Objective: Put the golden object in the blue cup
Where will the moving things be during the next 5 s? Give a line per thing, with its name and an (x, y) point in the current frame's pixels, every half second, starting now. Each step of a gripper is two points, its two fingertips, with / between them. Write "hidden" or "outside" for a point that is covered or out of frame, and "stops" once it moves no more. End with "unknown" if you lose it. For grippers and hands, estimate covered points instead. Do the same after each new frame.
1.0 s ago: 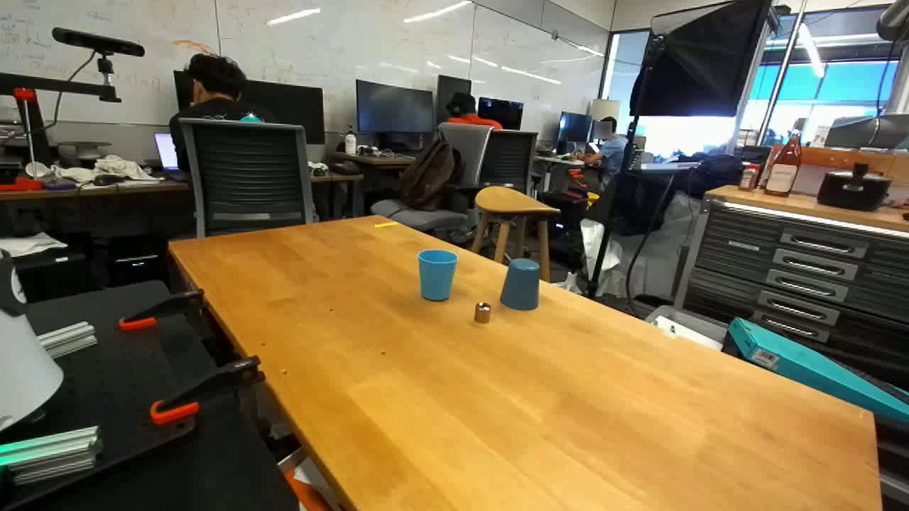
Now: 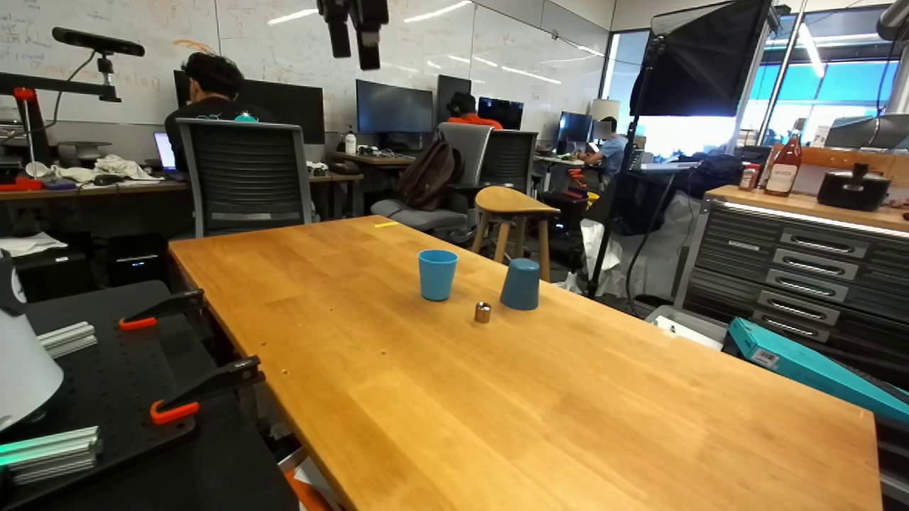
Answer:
small golden metal cylinder: (483, 312) (483, 312) (483, 312) (483, 312) (483, 312) (483, 311) (484, 303) (474, 263) hidden hidden hidden
black robot gripper: (342, 57)/(369, 68) (395, 162)/(426, 168) (443, 239)/(471, 260) (461, 285)/(489, 310) (472, 298)/(494, 320) (479, 311)/(487, 321) (481, 303)/(488, 312) (471, 264)/(478, 272) (459, 259)/(466, 266) (447, 263)/(453, 270) (435, 267)/(440, 274)

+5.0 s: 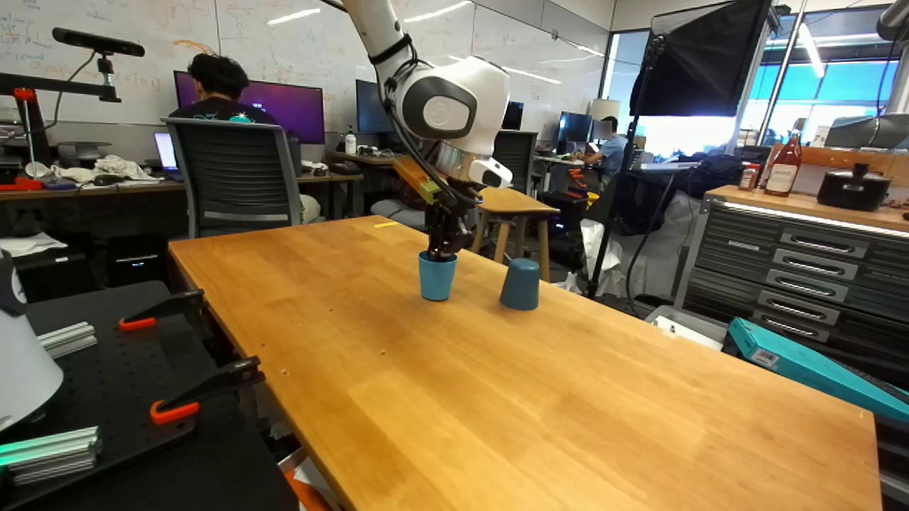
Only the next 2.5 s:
black robot gripper: (435, 267)/(440, 274) (433, 267)/(443, 276) (432, 267)/(445, 279) (435, 263)/(445, 273) (441, 254)/(446, 259) (445, 246)/(449, 248)

